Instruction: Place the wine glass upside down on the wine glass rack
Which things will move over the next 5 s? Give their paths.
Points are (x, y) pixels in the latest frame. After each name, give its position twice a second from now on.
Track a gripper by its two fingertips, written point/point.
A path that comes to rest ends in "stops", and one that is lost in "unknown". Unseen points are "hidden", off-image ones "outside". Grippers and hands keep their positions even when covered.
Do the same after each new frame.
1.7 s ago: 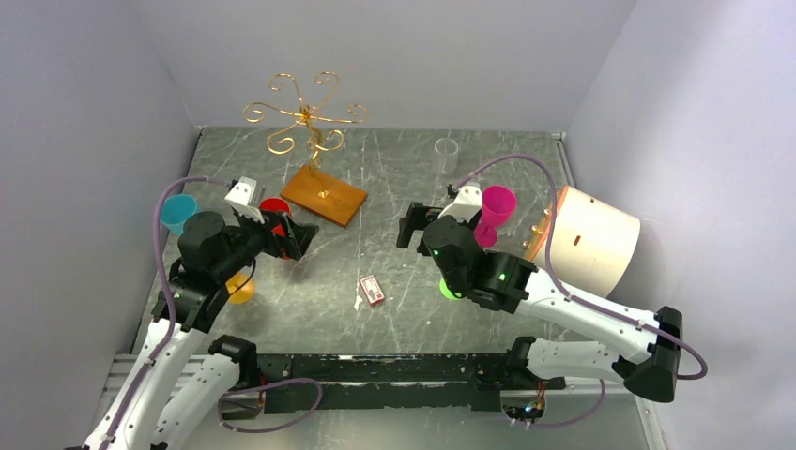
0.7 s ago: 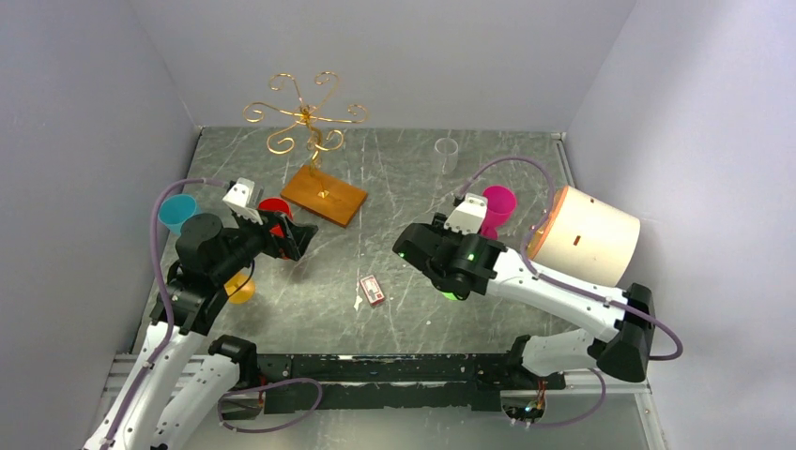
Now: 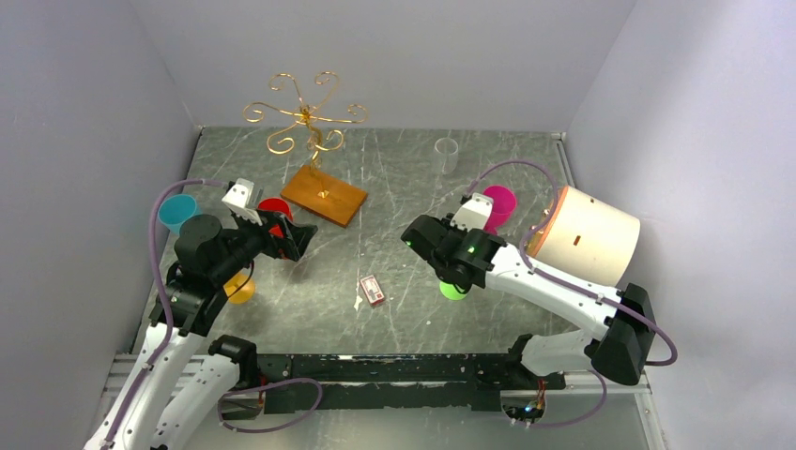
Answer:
green wine glass: (456, 265) (456, 260) (453, 247) (420, 236) (392, 237) (377, 233) (371, 229) (369, 226) (365, 222) (350, 203) (331, 179)
robot's left gripper: (283, 213)/(315, 225) (282, 213)/(315, 225) (287, 215)/(317, 229) (315, 221)/(334, 252) (328, 227)/(333, 259) (329, 235)/(332, 264) (331, 241)/(332, 265) (334, 257)/(333, 259) (334, 259)/(334, 261) (332, 253)/(332, 254) (323, 239)/(323, 240)
robot's right gripper: (446, 242)/(455, 246) (451, 243)/(452, 243) (453, 235)/(454, 235) (423, 219)/(423, 219) (396, 228)/(397, 228) (388, 223)/(388, 222) (377, 222)/(377, 221) (381, 211)/(381, 211) (379, 215)/(403, 202) (389, 226)/(414, 208) (369, 242)/(382, 217)

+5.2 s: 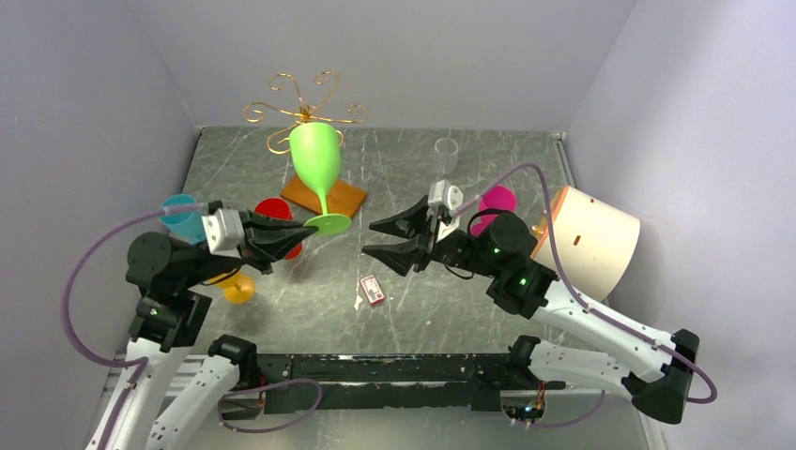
green wine glass: (317, 165) (325, 184) (339, 190) (361, 190) (376, 171) (368, 144) (359, 134) (352, 135) (342, 137) (334, 137) (331, 142)
robot's left gripper: (316, 223)/(317, 224) (320, 227)/(321, 228) (325, 229)/(325, 230) (318, 214)/(330, 240) (307, 215)/(330, 240) (303, 221)/(328, 244) stops
robot's right gripper: (362, 246)/(369, 224) (348, 232)/(353, 218) (346, 221)/(346, 220) (355, 212)/(355, 211) (381, 166)/(381, 166) (371, 128)/(372, 128) (361, 117)/(361, 117) (354, 117)/(354, 117) (345, 119)/(345, 119) (337, 121)/(337, 121) (333, 128)/(333, 128)

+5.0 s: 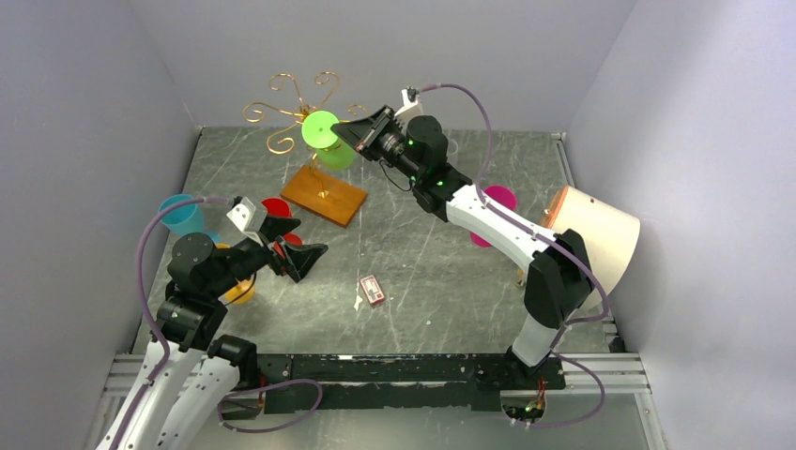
green wine glass: (331, 143) (332, 147) (330, 150) (337, 151) (342, 156) (335, 170) stops
robot's left gripper: (299, 219)/(325, 243) (299, 219)/(325, 242) (299, 219)/(325, 241) (299, 219)/(325, 241) (293, 216)/(322, 234) (256, 213)/(293, 216) (217, 232)/(249, 206) (220, 257)/(236, 239) (228, 260)/(229, 259) (220, 257)/(220, 256) (208, 244)/(209, 243)
robot's right gripper: (333, 128)/(333, 128) (336, 130)/(336, 130) (333, 133)/(333, 133) (339, 135)/(339, 135) (345, 136)/(346, 137) (355, 139)/(361, 144) (381, 157)/(400, 164) (399, 174)/(423, 178) (394, 178)/(418, 180) (395, 181)/(420, 182) (398, 186)/(426, 182)

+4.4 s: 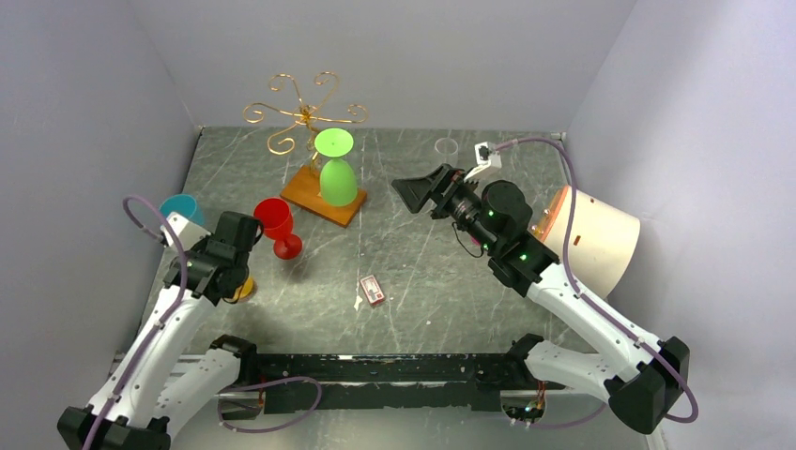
orange wine glass: (223, 269) (222, 257) (220, 245) (242, 233) (265, 229) (274, 230) (285, 226) (315, 212) (338, 231) (330, 258) (328, 259)
robot's left gripper: (221, 259)/(222, 258) (208, 246)/(209, 245) (215, 233)/(216, 232) (238, 228)/(239, 228) (261, 229)/(262, 229) (263, 230)/(264, 230) (254, 226)/(276, 232) (279, 232)/(301, 242) (285, 235)/(302, 241) (309, 235)/(316, 234) (317, 238)/(321, 236)
robot's right gripper: (395, 180)/(420, 182) (398, 186)/(425, 183) (393, 191)/(416, 186) (353, 212)/(365, 207) (326, 220)/(334, 217) (323, 217)/(324, 216) (336, 208)/(336, 208) (366, 191)/(366, 190) (378, 202)/(379, 202) (354, 237)/(355, 237) (338, 257)/(338, 256)

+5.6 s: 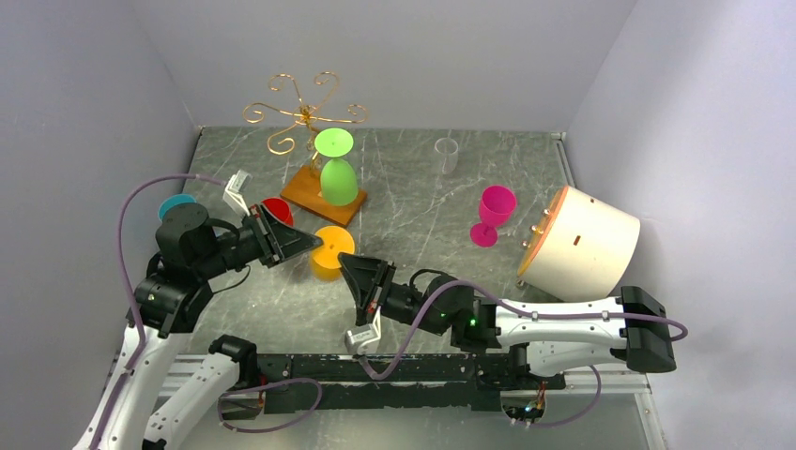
orange wine glass: (330, 255) (315, 247) (276, 208) (237, 169) (232, 150) (252, 144) (268, 136) (265, 129) (259, 129) (253, 129) (249, 133)
robot's left gripper: (320, 238)/(321, 238) (310, 233)/(310, 233) (256, 196)/(257, 195) (244, 147)/(245, 147) (224, 122)/(224, 121) (251, 122)/(251, 121) (259, 115)/(260, 114) (252, 107)/(253, 107) (242, 105)/(242, 105) (236, 102)/(236, 102) (235, 111)/(235, 110)
robot's right gripper: (336, 261)/(336, 257) (352, 286)/(364, 250) (360, 288)/(380, 246) (369, 291)/(390, 247) (364, 299)/(384, 252) (364, 297)/(387, 248) (371, 291)/(396, 242) stops

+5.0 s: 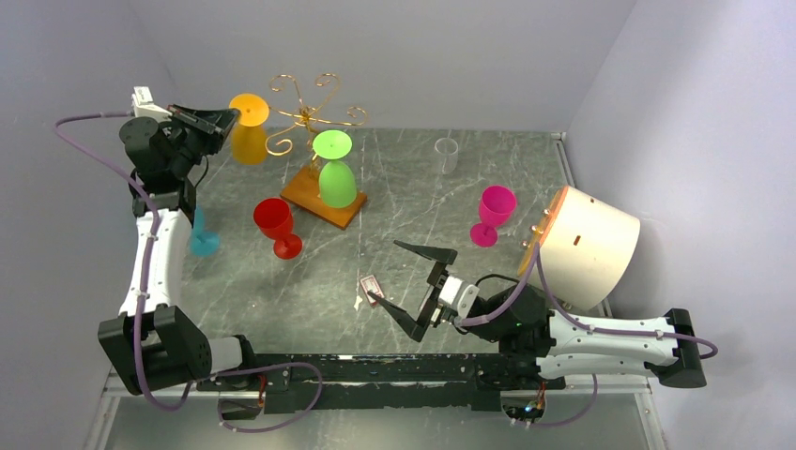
orange wine glass: (249, 134) (262, 148) stops
blue wine glass: (188, 223) (188, 223) (188, 223) (188, 223) (188, 223) (188, 222) (188, 221) (188, 214) (185, 198) (184, 167) (194, 139)
robot's left gripper: (236, 112)/(236, 111) (238, 123)/(239, 119) (231, 137)/(237, 121) (200, 185)/(204, 164) (188, 226)/(186, 206) (174, 236)/(172, 219) (176, 231)/(175, 227) (181, 233)/(181, 232) (172, 221)/(172, 220) (174, 187)/(174, 186) (176, 164)/(176, 163)
robot's right gripper: (368, 291)/(393, 242) (370, 291)/(395, 242) (371, 292)/(395, 243) (368, 291)/(393, 243) (364, 292)/(387, 244) (352, 295)/(373, 246) (351, 295)/(372, 246) (353, 294)/(375, 245) (349, 274)/(379, 230) (355, 254)/(389, 220) (352, 239)/(385, 217)

